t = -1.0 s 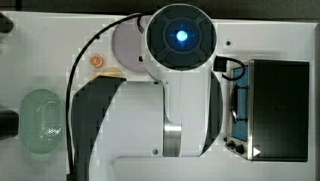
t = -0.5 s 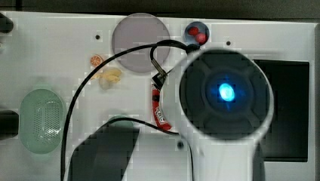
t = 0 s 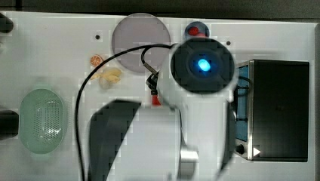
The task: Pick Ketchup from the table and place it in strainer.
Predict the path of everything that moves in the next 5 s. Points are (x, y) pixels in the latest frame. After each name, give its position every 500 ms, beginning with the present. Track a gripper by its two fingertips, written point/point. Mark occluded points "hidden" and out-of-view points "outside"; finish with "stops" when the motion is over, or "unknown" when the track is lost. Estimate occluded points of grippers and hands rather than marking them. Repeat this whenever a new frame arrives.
red ketchup bottle: (161, 107) hidden hidden hidden hidden hidden (161, 93) (99, 102) (49, 116) (37, 124) (41, 123)
gripper: (184, 111)/(158, 91) (175, 112)/(150, 106) (172, 108)/(149, 108) (168, 106)/(148, 108) (165, 110)/(151, 111) (165, 108)/(151, 110) (168, 98)/(149, 100) (107, 95)/(85, 95) (45, 126)/(24, 126) (44, 136)/(19, 132) (65, 130)/(40, 122)

